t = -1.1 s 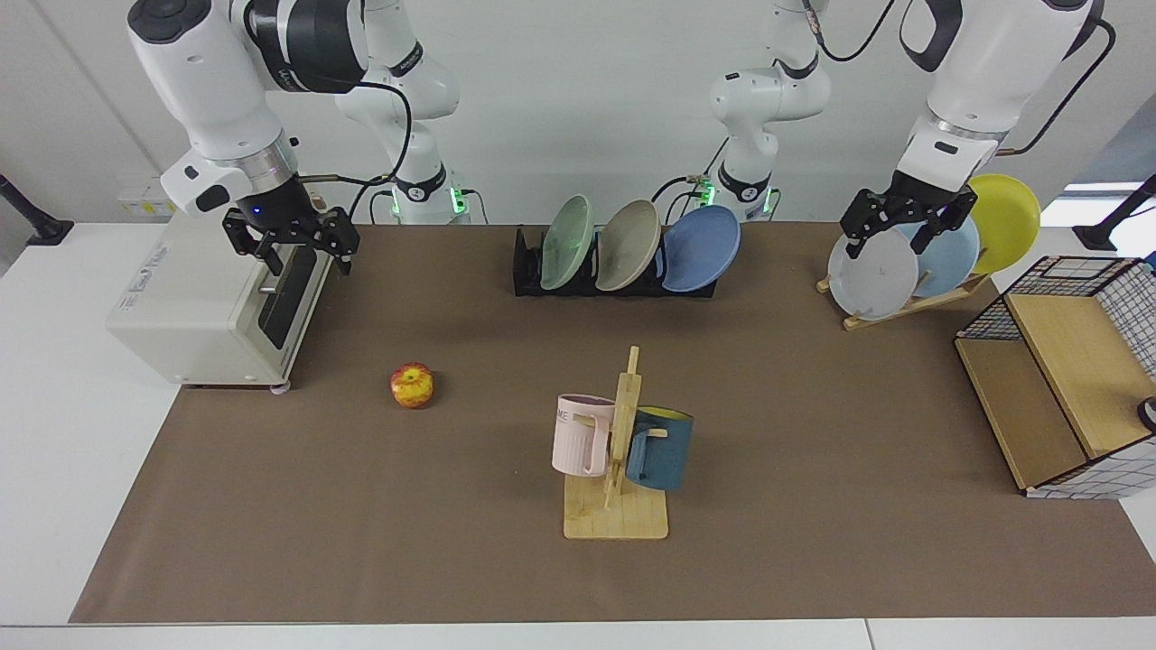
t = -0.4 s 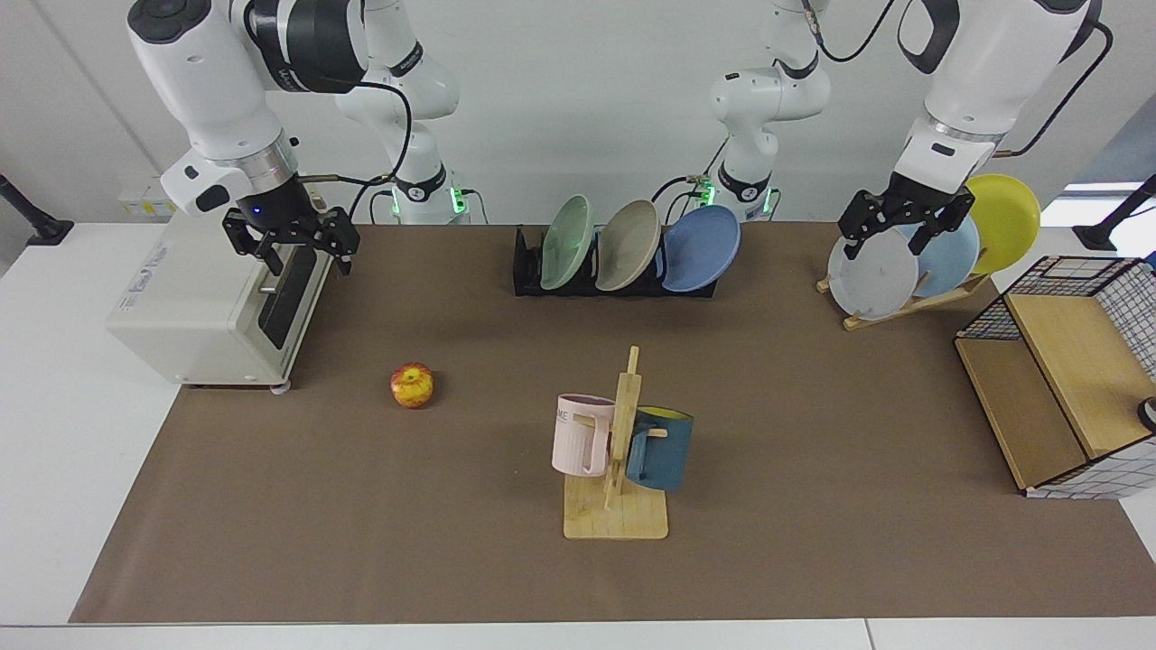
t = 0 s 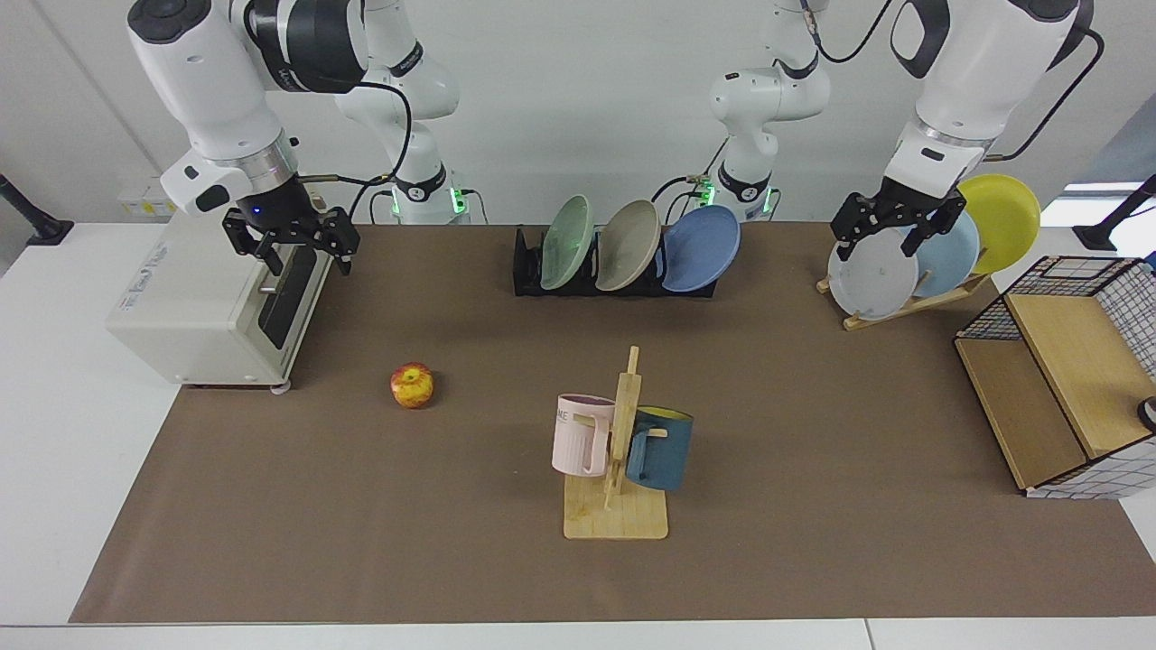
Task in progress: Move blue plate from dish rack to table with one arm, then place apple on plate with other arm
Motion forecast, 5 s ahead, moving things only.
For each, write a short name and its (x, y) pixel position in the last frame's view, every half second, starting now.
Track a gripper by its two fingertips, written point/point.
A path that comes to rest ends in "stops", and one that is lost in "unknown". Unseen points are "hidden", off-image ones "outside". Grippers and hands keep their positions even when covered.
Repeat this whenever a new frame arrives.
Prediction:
blue plate: (699, 249) (699, 249) (699, 249) (699, 249) (700, 250) (708, 253) (737, 266) (735, 299) (670, 337) (620, 349) (607, 348)
red and yellow apple: (412, 385) (412, 385) (412, 385) (412, 385) (412, 385) (412, 385) (412, 385) (407, 384) (389, 357) (378, 328) (382, 317)
robot's left gripper: (845, 256)/(904, 252) (782, 256)/(838, 250) (726, 248)/(776, 242) (720, 254)/(767, 249) (730, 256)/(755, 253) (743, 248)/(747, 248) (778, 240)/(782, 239) (793, 287)/(797, 286) (732, 325)/(735, 324) (656, 335)/(659, 335) (653, 341)/(656, 340)
robot's right gripper: (282, 271)/(345, 271) (282, 271)/(345, 271) (290, 274)/(353, 273) (337, 343)/(397, 341) (366, 372)/(420, 371) (384, 386)/(435, 384) (392, 393)/(433, 392) (395, 394)/(433, 393) (370, 367)/(413, 366) (357, 323)/(402, 322) (362, 323)/(407, 322)

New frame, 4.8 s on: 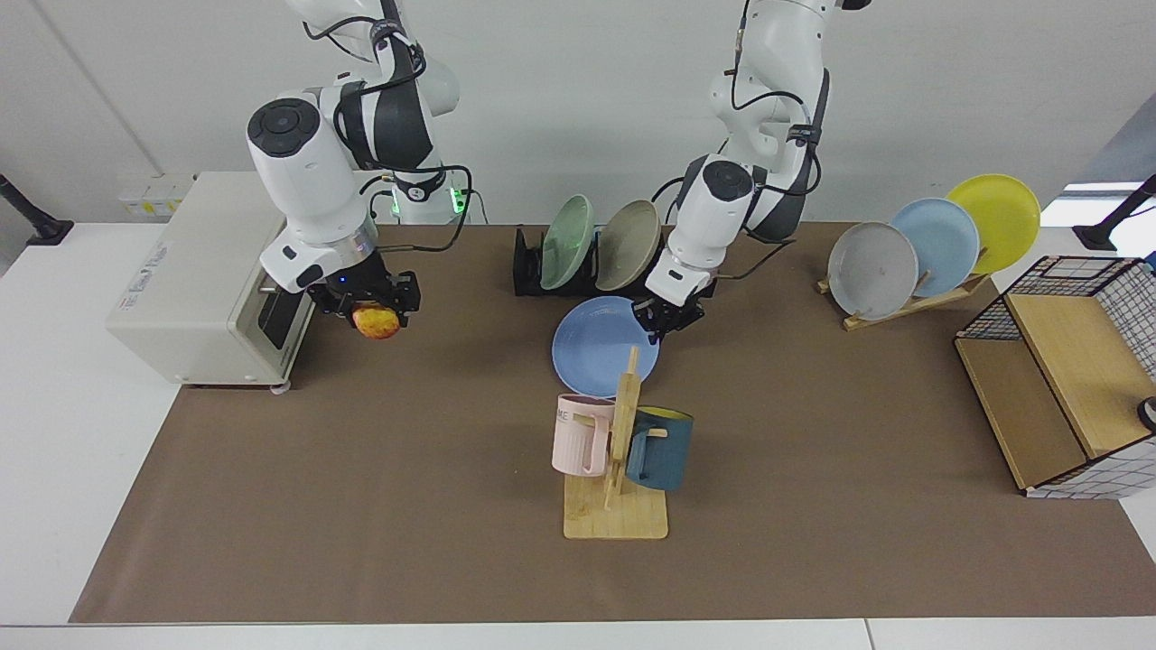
red and yellow apple: (376, 318) (393, 316) (438, 308) (534, 288) (596, 306) (603, 328) (601, 327) (592, 329) stops
robot's left gripper: (652, 340)/(655, 340) (656, 343)/(677, 343) (724, 315)/(775, 309) (825, 263)/(882, 260) (844, 248)/(902, 246) (839, 250)/(898, 249) stops
robot's right gripper: (359, 324)/(403, 323) (376, 321)/(420, 321) (418, 313)/(461, 314) (513, 293)/(554, 295) (576, 308)/(613, 311) (583, 334)/(618, 337) (583, 333)/(624, 337) (575, 333)/(623, 339) (481, 340)/(536, 346) (352, 343)/(412, 341) (292, 277)/(355, 276)

